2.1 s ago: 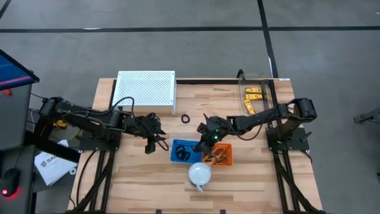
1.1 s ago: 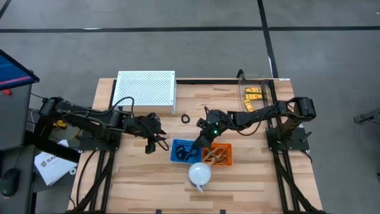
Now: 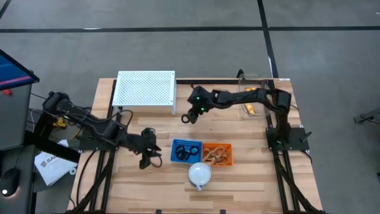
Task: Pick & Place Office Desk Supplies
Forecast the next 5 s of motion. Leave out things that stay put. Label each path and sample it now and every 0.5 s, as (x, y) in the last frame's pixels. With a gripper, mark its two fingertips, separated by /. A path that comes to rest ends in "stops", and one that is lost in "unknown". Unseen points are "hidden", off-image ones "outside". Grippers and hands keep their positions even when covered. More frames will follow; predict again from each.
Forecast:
black hair tie: (185, 119) (185, 119) (185, 119) (185, 119) (185, 119) hidden hidden (188, 137) (186, 149) hidden (187, 147)
robot's left gripper: (161, 151)/(161, 155) (157, 157)/(158, 161) (157, 156)/(158, 160) (157, 155)/(157, 159) (157, 156)/(157, 159) (157, 156)/(158, 160) (157, 156)/(158, 160) (156, 155)/(156, 159) (155, 158)/(155, 162) (154, 158)/(154, 162) (168, 136)/(169, 139)
robot's right gripper: (186, 116)/(188, 112) (183, 112)/(185, 108) (183, 111)/(187, 107) (183, 113)/(187, 109) (186, 119)/(189, 115) (188, 120)/(190, 118) (190, 119)/(190, 119) (187, 135)/(187, 135) (185, 144)/(185, 144) (186, 147)/(189, 144) (191, 150)/(195, 146)

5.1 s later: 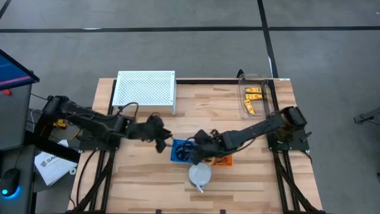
robot's left gripper: (171, 133)/(172, 135) (177, 136)/(177, 136) (176, 141)/(176, 141) (175, 127)/(175, 127) (159, 146)/(159, 146) (146, 164)/(146, 164) (149, 157)/(149, 157) (155, 150)/(155, 150) stops
robot's right gripper: (194, 148)/(198, 144) (219, 131)/(222, 129) (228, 139)/(231, 137) (227, 135)/(231, 134) (236, 119)/(240, 119) (254, 105)/(261, 106) (267, 94)/(274, 95) (259, 104)/(265, 105) (245, 110)/(250, 109) (237, 113)/(242, 111) (236, 118)/(240, 114)

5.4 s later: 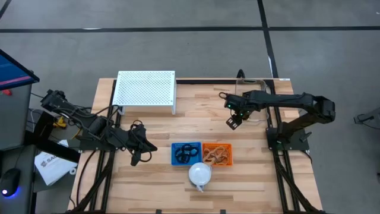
clear plastic container with yellow glue sticks: (252, 100) (252, 103) (241, 97) (217, 91) (193, 90) (181, 98) (179, 101) stops
robot's left gripper: (157, 149)/(157, 149) (155, 153)/(155, 153) (152, 158)/(152, 158) (146, 163)/(146, 163) (148, 164)/(148, 164) (157, 154)/(157, 154) (163, 138)/(163, 139) (165, 111)/(161, 120) (172, 112)/(167, 119) (176, 118)/(173, 123) (173, 116)/(171, 120)
robot's right gripper: (235, 121)/(239, 117) (237, 123)/(237, 123) (231, 113)/(231, 113) (209, 99)/(209, 99) (197, 114)/(197, 114) (200, 124)/(200, 124) (201, 128)/(201, 128) (201, 131)/(201, 131) (201, 133)/(201, 133) (199, 133)/(199, 133) (198, 131)/(198, 131)

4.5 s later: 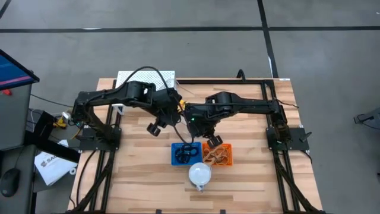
clear plastic container with yellow glue sticks: (180, 104) (180, 103) (179, 102) (180, 96) (176, 93) (159, 83) (131, 80) (121, 81) (116, 83) (120, 83) (123, 84)
robot's left gripper: (176, 118)/(173, 123) (173, 116)/(171, 120) (169, 118)/(169, 119) (165, 114)/(165, 114) (159, 106)/(159, 106) (156, 97)/(156, 97) (139, 85)/(139, 85) (135, 82)/(135, 82) (130, 82)/(130, 82) (134, 83)/(134, 83) (138, 84)/(138, 84)
robot's right gripper: (199, 133)/(199, 133) (198, 131)/(198, 131) (197, 131)/(197, 131) (192, 131)/(190, 123) (194, 127)/(192, 117) (194, 124)/(192, 114) (199, 119)/(199, 109) (200, 119)/(199, 109) (200, 119)/(199, 109) (202, 115)/(201, 105) (203, 112)/(203, 102)

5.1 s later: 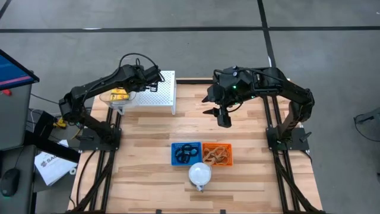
robot's left gripper: (138, 84)/(138, 84) (140, 85)/(140, 85) (141, 86)/(141, 86) (142, 84)/(142, 84) (142, 84)/(143, 84) (139, 80)/(145, 81) (154, 72)/(159, 74) (158, 124)/(157, 130) (152, 143)/(151, 149) (153, 136)/(153, 143) (154, 136)/(153, 142)
robot's right gripper: (203, 112)/(203, 102) (204, 112)/(203, 102) (204, 113)/(203, 102) (204, 115)/(203, 105) (204, 115)/(203, 105) (203, 115)/(203, 105) (203, 113)/(203, 103) (212, 109)/(215, 100) (218, 132)/(221, 124) (221, 147)/(222, 140) (221, 145)/(221, 139)

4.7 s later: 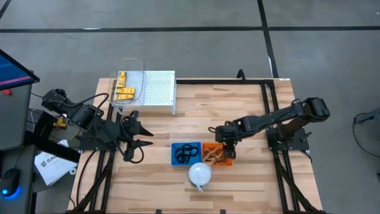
orange basket with rubber bands: (217, 155) (217, 154) (217, 153) (216, 147) (210, 128) (207, 128) (203, 129) (198, 128) (186, 123) (182, 116) (182, 113)
robot's left gripper: (153, 136)/(153, 143) (154, 135)/(153, 142) (154, 135)/(153, 142) (154, 135)/(154, 142) (155, 134)/(155, 141) (174, 128)/(173, 136) (188, 116)/(188, 122) (193, 120)/(192, 127) (192, 130)/(190, 137) (184, 132)/(182, 139) (183, 124)/(181, 130)
robot's right gripper: (222, 148)/(223, 141) (220, 143)/(220, 138) (220, 145)/(220, 141) (219, 139)/(219, 139) (214, 120)/(214, 120) (213, 116)/(213, 116) (207, 122)/(207, 122) (202, 120)/(202, 120) (192, 116)/(192, 116) (187, 105)/(187, 105) (188, 106)/(188, 106)

